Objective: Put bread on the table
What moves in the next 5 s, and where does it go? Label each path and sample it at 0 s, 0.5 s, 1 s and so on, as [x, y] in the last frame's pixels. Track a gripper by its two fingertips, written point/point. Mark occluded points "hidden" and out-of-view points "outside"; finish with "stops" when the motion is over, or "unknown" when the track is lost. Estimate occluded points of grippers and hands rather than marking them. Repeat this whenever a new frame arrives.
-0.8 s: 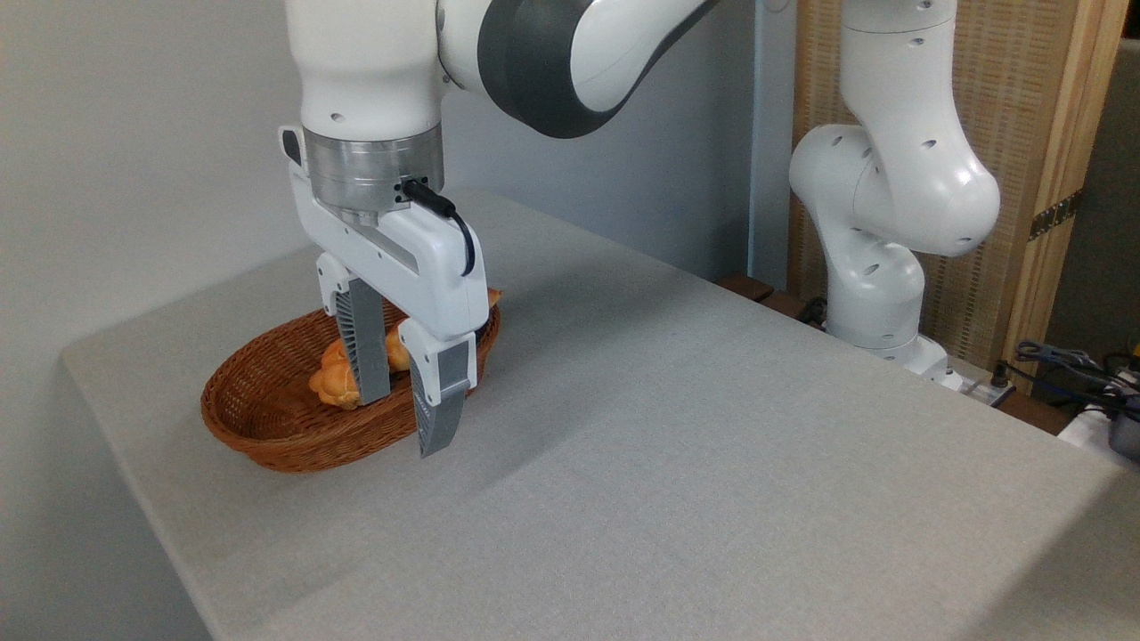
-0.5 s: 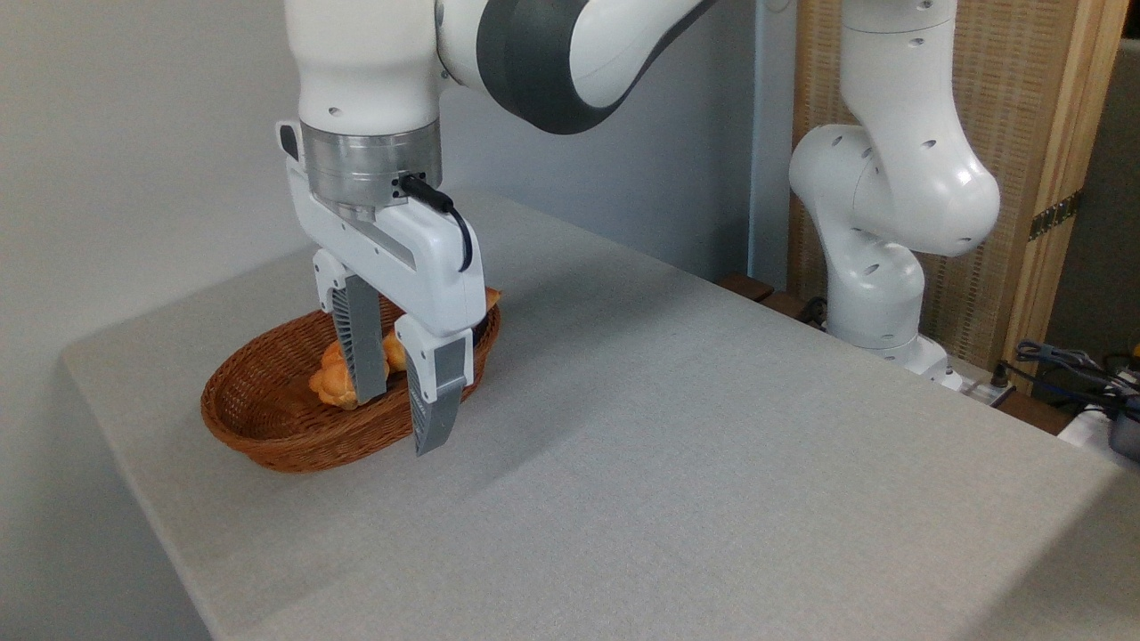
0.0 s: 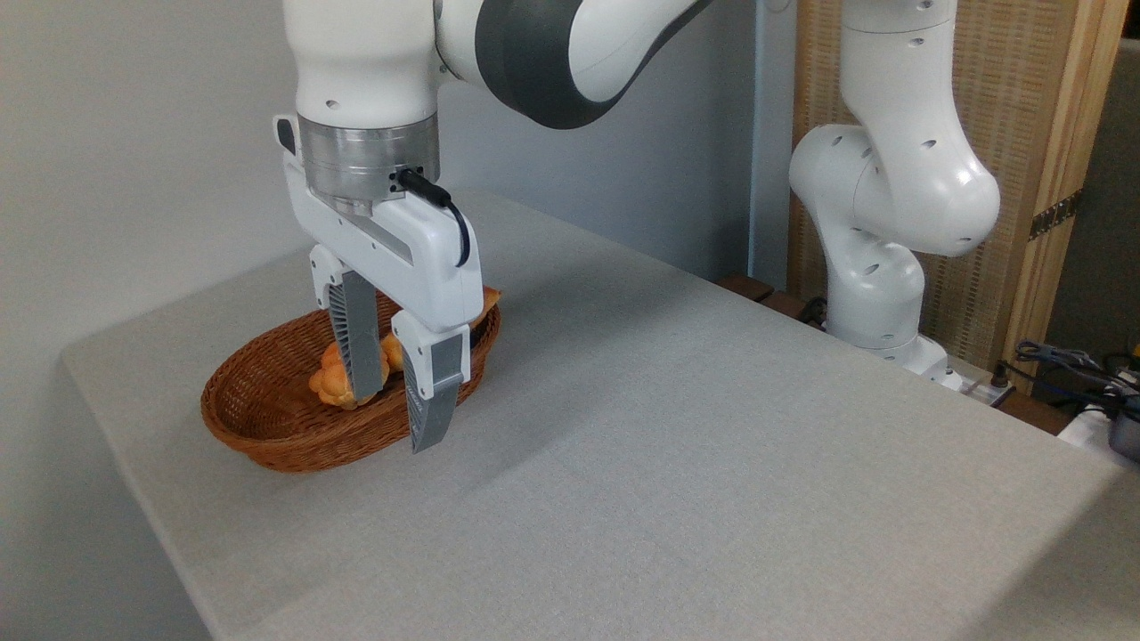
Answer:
robot gripper: [426, 447]/[367, 395] [426, 447]/[373, 395] [431, 444]/[377, 393] [433, 442]/[379, 392] [431, 442]/[376, 392] [420, 420]/[365, 372] [406, 387]/[362, 343] [408, 362]/[376, 324] [432, 353]/[409, 320] [444, 351]/[422, 322] [442, 348]/[424, 323]

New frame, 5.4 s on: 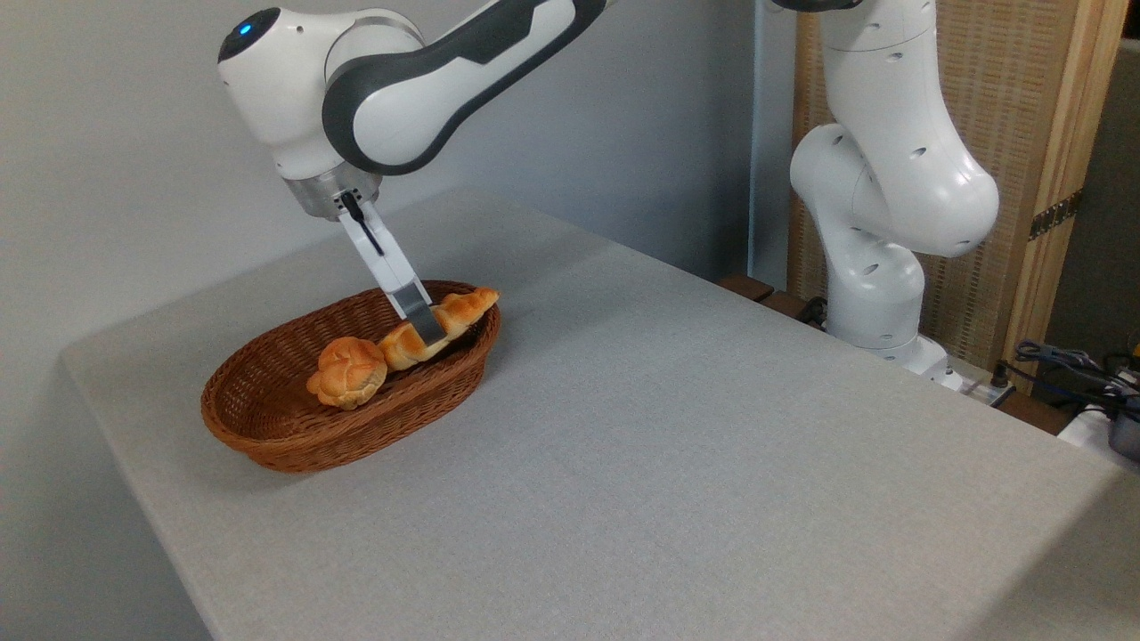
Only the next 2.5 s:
long golden croissant: [429, 331] [406, 322] [401, 343] [431, 387] [474, 431] [518, 481]
round golden bun: [349, 372] [315, 376] [345, 376] [363, 376] stops
robot gripper: [436, 340]/[424, 322] [408, 326]/[395, 310] [413, 342]/[390, 323] [446, 386]/[416, 364] [477, 419]/[440, 391] [488, 439]/[440, 397]

